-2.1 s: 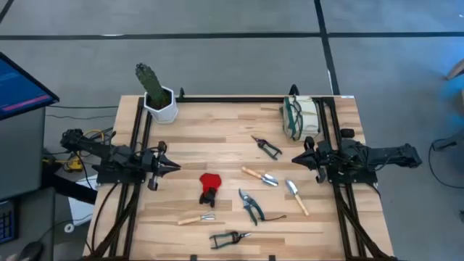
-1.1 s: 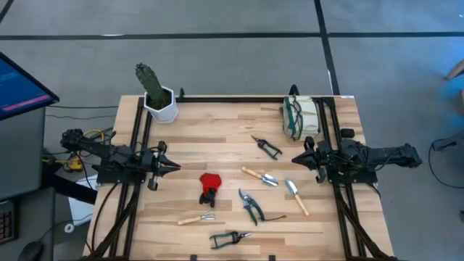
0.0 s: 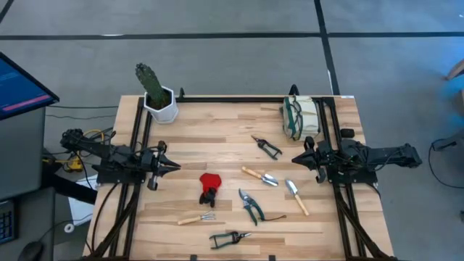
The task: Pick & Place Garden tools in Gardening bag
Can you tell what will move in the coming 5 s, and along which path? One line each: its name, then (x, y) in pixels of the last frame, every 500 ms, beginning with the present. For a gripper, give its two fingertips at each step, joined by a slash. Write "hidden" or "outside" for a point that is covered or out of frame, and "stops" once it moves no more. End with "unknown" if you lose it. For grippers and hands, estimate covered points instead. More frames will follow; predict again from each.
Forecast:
robot's left gripper: (180, 167)/(180, 168) (180, 166)/(180, 168) (180, 166)/(180, 167) (180, 166)/(180, 167) (180, 166)/(179, 167) (180, 165)/(179, 167) (179, 165)/(179, 166) (175, 161)/(175, 162) (173, 159)/(173, 160) (173, 159)/(172, 160) (171, 151)/(170, 152)
robot's right gripper: (292, 160)/(292, 160) (292, 160)/(292, 160) (292, 160)/(292, 160) (292, 160)/(292, 160) (292, 160)/(292, 160) (292, 160)/(292, 160) (292, 159)/(292, 159) (299, 153)/(299, 153) (305, 149)/(305, 149) (305, 149)/(305, 149) (306, 145)/(306, 145)

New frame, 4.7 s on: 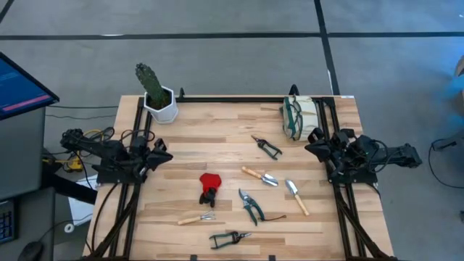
robot's left gripper: (173, 157)/(172, 158) (173, 148)/(173, 149) (184, 144)/(184, 146) (185, 137)/(185, 138) (187, 133)/(187, 134) (193, 139)/(193, 140) (194, 141)/(195, 142) (194, 141)/(195, 142) (194, 138)/(195, 140) stops
robot's right gripper: (305, 147)/(305, 147) (306, 145)/(306, 145) (300, 139)/(300, 139) (294, 131)/(294, 131) (282, 128)/(282, 128) (282, 124)/(282, 124) (292, 118)/(292, 118) (293, 117)/(293, 117) (295, 113)/(295, 113) (295, 113)/(295, 113) (295, 113)/(299, 113)

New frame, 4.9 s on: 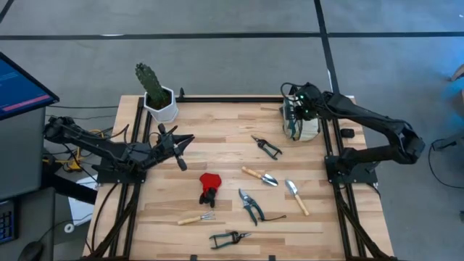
cream and green gardening bag: (300, 117) (301, 118) (301, 118) (301, 118) (301, 118) (301, 119) (300, 119) (296, 118) (267, 121) (245, 127) (236, 135)
robot's right gripper: (296, 114)/(298, 114) (292, 118)/(296, 118) (291, 119)/(295, 119) (295, 117)/(299, 117) (293, 117)/(297, 116) (294, 119)/(298, 118) (295, 117)/(295, 117) (292, 118)/(292, 118) (276, 104)/(276, 104) (257, 108)/(257, 108) (252, 112)/(252, 112)

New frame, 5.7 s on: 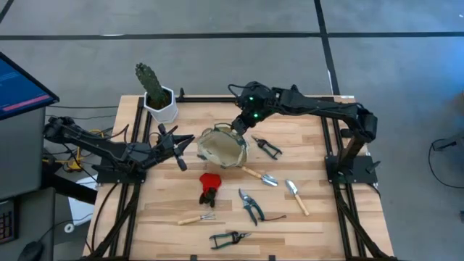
cream and green gardening bag: (223, 146) (224, 144) (226, 142) (229, 141) (231, 139) (231, 139) (231, 139) (231, 139) (231, 139) (229, 137) (226, 131)
robot's right gripper: (232, 128)/(232, 128) (235, 124)/(235, 124) (236, 123)/(238, 121) (240, 116)/(244, 113) (252, 117)/(255, 115) (256, 123)/(256, 123) (261, 138)/(261, 138) (257, 152)/(257, 152) (252, 158)/(252, 158) (249, 150)/(249, 150) (249, 138)/(249, 138)

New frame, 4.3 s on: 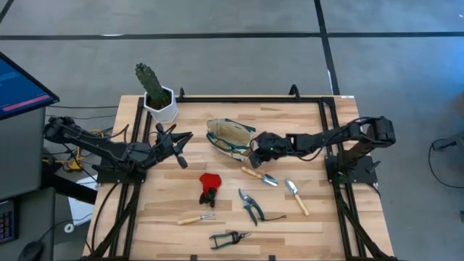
cream and green gardening bag: (231, 139) (227, 133) (225, 128) stops
robot's left gripper: (192, 133)/(193, 134) (192, 133)/(193, 134) (192, 133)/(193, 134) (192, 133)/(193, 134) (192, 133)/(193, 134) (192, 133)/(193, 134) (193, 129)/(194, 130) (204, 123)/(205, 123) (216, 117)/(216, 117) (215, 122)/(215, 122) (212, 119)/(212, 119)
robot's right gripper: (250, 156)/(250, 156) (248, 142)/(248, 142) (250, 132)/(250, 132) (251, 125)/(251, 125) (251, 119)/(251, 119) (251, 118)/(251, 118) (251, 118)/(251, 118) (246, 110)/(246, 110) (237, 113)/(237, 113) (231, 117)/(231, 117) (232, 118)/(232, 118)

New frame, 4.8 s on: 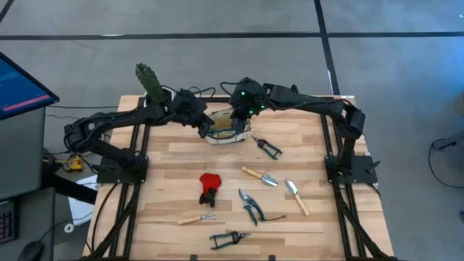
robot's left gripper: (214, 122)/(214, 122) (212, 118)/(212, 118) (211, 118)/(211, 119) (210, 122)/(211, 122) (208, 113)/(208, 113) (206, 108)/(206, 108) (200, 105)/(200, 106) (195, 119)/(195, 119) (196, 122)/(196, 122) (199, 131)/(200, 132) (201, 136)/(201, 137)
robot's right gripper: (231, 117)/(231, 117) (232, 119)/(232, 119) (231, 123)/(231, 123) (234, 132)/(234, 132) (233, 132)/(233, 132) (228, 119)/(228, 119) (223, 114)/(223, 114) (231, 106)/(231, 106) (252, 109)/(252, 109) (259, 120)/(259, 120) (259, 125)/(259, 125)

